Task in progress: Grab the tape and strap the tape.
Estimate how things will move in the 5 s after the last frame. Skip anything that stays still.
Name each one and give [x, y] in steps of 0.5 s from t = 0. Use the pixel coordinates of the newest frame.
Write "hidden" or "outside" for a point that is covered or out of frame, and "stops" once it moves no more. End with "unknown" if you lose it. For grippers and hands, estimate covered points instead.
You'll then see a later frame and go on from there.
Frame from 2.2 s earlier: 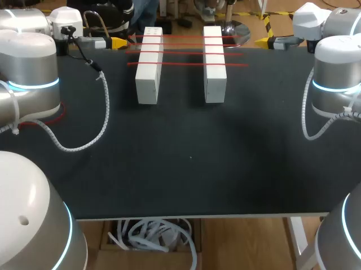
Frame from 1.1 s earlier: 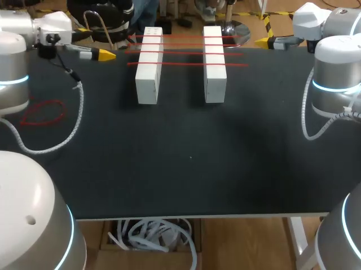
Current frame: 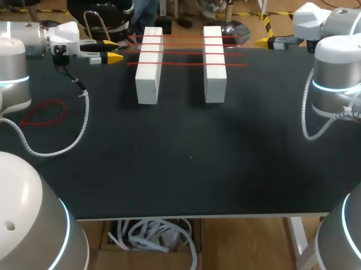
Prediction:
red cable tie: [188, 64] [188, 64] [188, 64] [188, 64] [188, 64] [188, 64] [188, 64] [188, 65] [188, 64] [189, 61] [195, 54]
robot's left gripper: [116, 50] [122, 57] [125, 61] [127, 61] [126, 62] [125, 61] [127, 62] [128, 63] [128, 63] [129, 56] [139, 40]

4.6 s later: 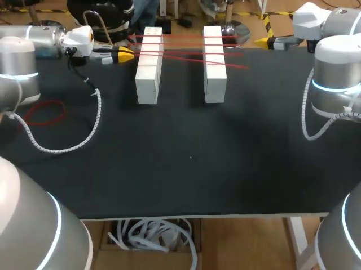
red cable tie: [189, 60] [197, 52] [206, 45] [215, 36] [225, 28] [232, 23] [238, 19] [245, 16] [250, 16] [254, 16] [254, 15]
robot's left gripper: [130, 53] [142, 37] [158, 22] [169, 17] [172, 13] [172, 14] [184, 15] [187, 13] [192, 12] stops

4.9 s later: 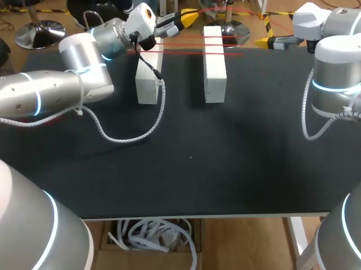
robot's right gripper: [274, 29] [274, 29] [273, 23] [283, 31] [288, 45] [288, 43] [287, 31] [284, 26] [284, 29] [288, 28] [300, 33]

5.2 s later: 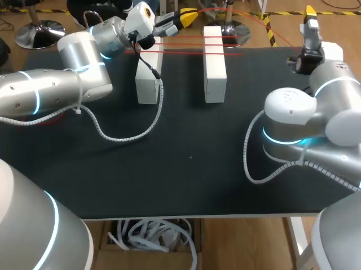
red cable tie: [253, 18] [253, 18] [254, 17] [255, 15] [255, 15] [255, 15] [256, 15] [258, 15] [258, 15] [258, 14] [259, 12]
robot's right gripper: [299, 34] [302, 29] [300, 29] [306, 30] [303, 29] stops

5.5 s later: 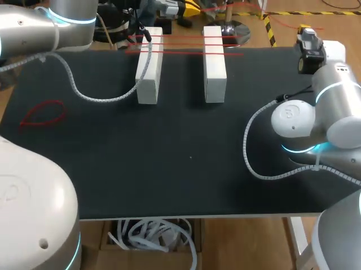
red cable tie: [259, 10] [262, 5] [265, 3] [266, 3] [267, 4] [268, 5] [271, 5] [275, 11] [279, 22] [283, 32] [284, 34]
robot's left gripper: [196, 8] [207, 14] [211, 11] [214, 14] [218, 17] [219, 17] [225, 16] [228, 15] stops
robot's right gripper: [302, 30] [302, 30] [302, 30] [302, 30] [302, 30] [302, 30] [302, 30] [309, 30] [314, 18] [317, 10] [320, 7]

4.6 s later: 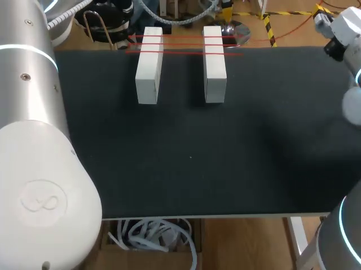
red cable tie: [284, 34] [284, 34] [283, 34] [283, 34] [283, 35] [281, 35] [275, 42] [271, 43] [268, 42] [266, 42] [264, 42]
robot's right gripper: [318, 9] [320, 6] [316, 5] [310, 7] [311, 8] [307, 0] [297, 11] [287, 14] [282, 11] [278, 11] [272, 11]

